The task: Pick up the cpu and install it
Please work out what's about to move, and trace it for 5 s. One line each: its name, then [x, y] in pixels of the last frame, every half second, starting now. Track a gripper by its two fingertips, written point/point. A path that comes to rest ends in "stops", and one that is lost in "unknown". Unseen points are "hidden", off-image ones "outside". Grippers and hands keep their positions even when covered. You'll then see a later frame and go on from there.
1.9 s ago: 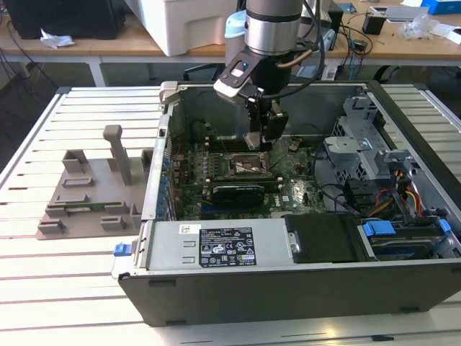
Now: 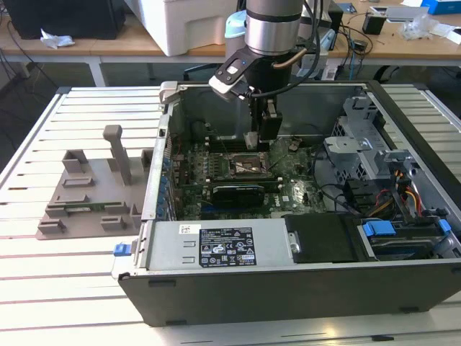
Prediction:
robot gripper: [259, 134]/[263, 151] [257, 134]/[261, 150] [256, 133]/[260, 150] [256, 135]/[259, 151] [255, 136]/[258, 153] [255, 138]/[258, 155] stops

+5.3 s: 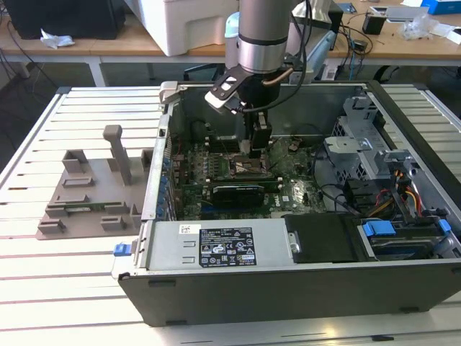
silver square CPU: [251, 147] [249, 151] [248, 154] [247, 157] [247, 160] stops
robot gripper: [253, 141]/[255, 157] [251, 144]/[253, 160] [250, 148]/[251, 163] [249, 150]/[250, 166] [249, 153]/[250, 169] [249, 156]/[249, 172] [249, 156]/[249, 173] [249, 155]/[249, 173] [249, 154]/[249, 174] [249, 143]/[249, 160] [249, 131]/[250, 147]

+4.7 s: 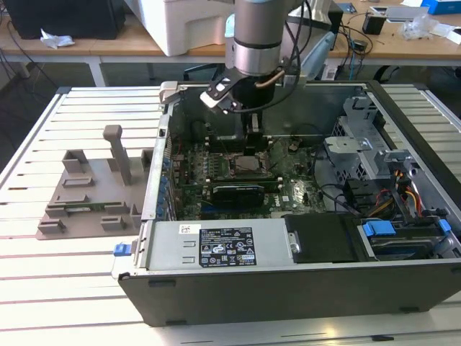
metal CPU socket retention frame: [277, 152] [277, 152] [277, 152] [277, 152] [277, 152] [277, 152] [275, 152] [268, 152] [261, 152] [254, 156] [248, 161]
robot gripper: [249, 138]/[249, 155] [249, 125]/[250, 141] [250, 118]/[251, 133] [250, 118]/[251, 133] [268, 121]/[269, 136] [283, 127]/[285, 138] [290, 134]/[292, 140] [285, 142]/[286, 145] [270, 146]/[270, 149] [255, 147]/[255, 151] [243, 148]/[243, 152]

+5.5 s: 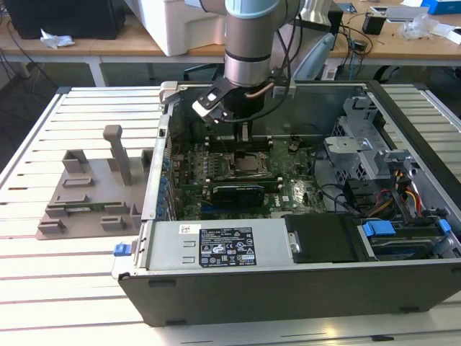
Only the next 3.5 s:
robot gripper: [240, 154]/[240, 158] [239, 158]/[239, 162] [240, 160]/[240, 163] [241, 159]/[241, 163] [243, 145]/[243, 148] [243, 137]/[243, 140] [243, 133]/[244, 136] [243, 133]/[245, 136]

